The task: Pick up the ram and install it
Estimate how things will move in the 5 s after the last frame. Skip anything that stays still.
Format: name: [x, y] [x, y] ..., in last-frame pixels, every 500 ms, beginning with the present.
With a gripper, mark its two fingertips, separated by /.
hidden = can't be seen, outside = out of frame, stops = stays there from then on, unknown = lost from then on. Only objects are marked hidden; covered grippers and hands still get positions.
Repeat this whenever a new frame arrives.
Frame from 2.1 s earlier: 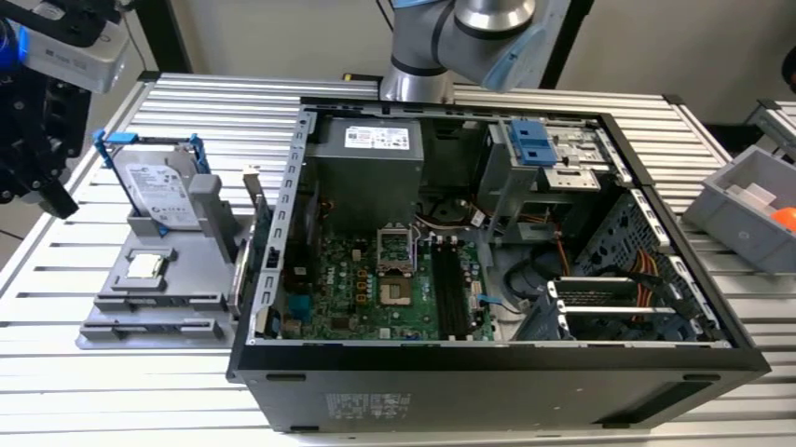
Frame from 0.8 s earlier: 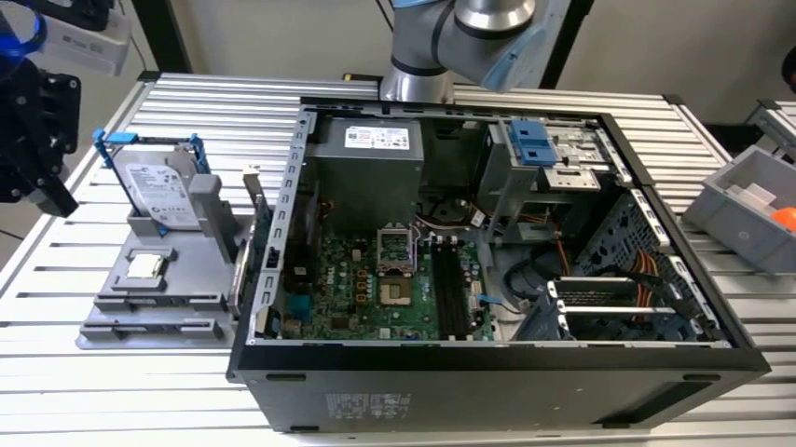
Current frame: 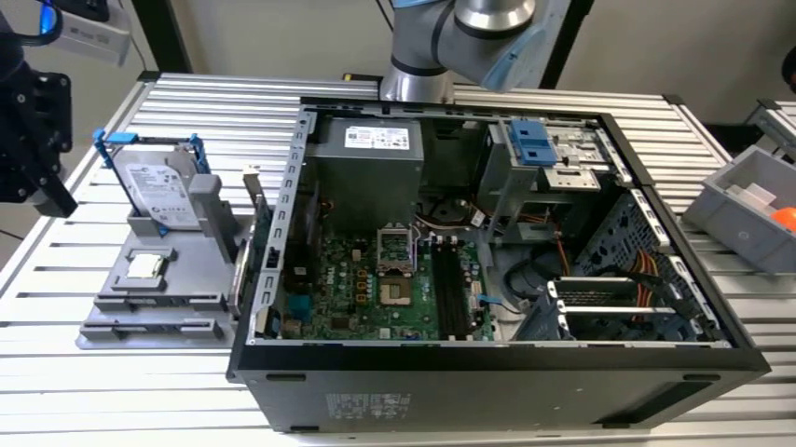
gripper: [61, 208]/[61, 208] [61, 209]/[61, 209] [62, 210]/[62, 210] [62, 210]/[62, 210] [69, 199]/[69, 199] [73, 197]/[73, 197] [74, 197]/[74, 197] [74, 198]/[74, 198] [86, 150]/[42, 232] stops

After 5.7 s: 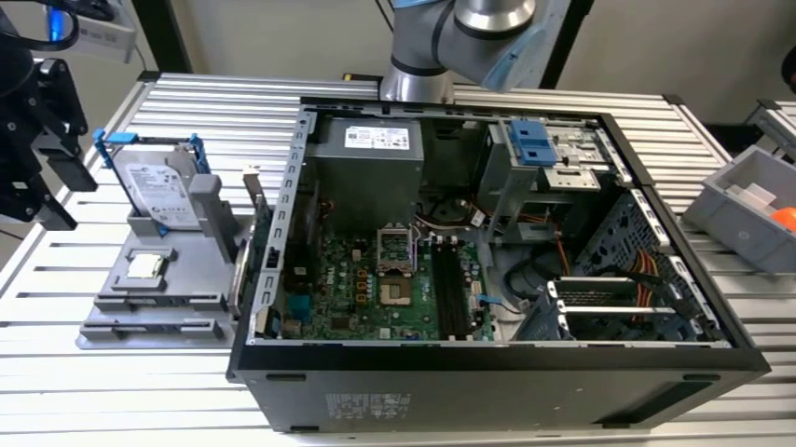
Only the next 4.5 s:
gripper: [87, 158]/[42, 239] [94, 161]/[50, 241] [95, 164]/[52, 244] [96, 166]/[54, 246] [97, 169]/[55, 248] [98, 171]/[57, 250] stops

